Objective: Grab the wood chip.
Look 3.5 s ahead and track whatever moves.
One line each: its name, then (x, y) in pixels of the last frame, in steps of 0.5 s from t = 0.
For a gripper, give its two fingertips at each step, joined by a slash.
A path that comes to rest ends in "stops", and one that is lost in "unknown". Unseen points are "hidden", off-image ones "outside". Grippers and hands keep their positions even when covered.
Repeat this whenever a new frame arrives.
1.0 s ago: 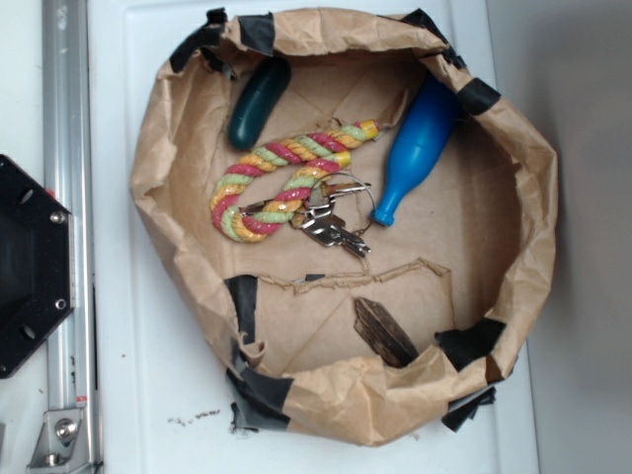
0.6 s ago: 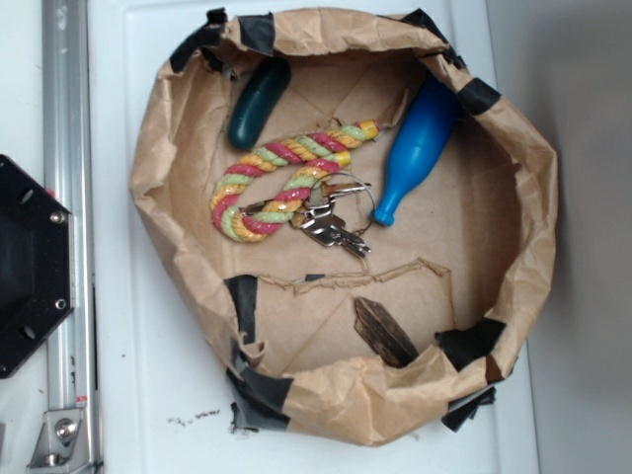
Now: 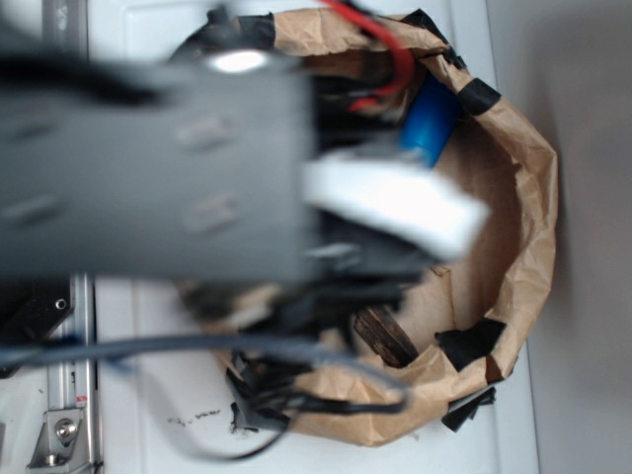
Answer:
brown wood chip: (386, 334) (386, 334) (386, 334) hidden hidden hidden hidden (378, 229)
robot's right gripper: (302, 173)/(300, 303) (356, 175)/(348, 298) (402, 139)/(375, 233) (412, 261)/(360, 336) (419, 300)/(369, 367) (408, 307)/(378, 354) (387, 288)/(368, 327) (339, 197)/(331, 247)

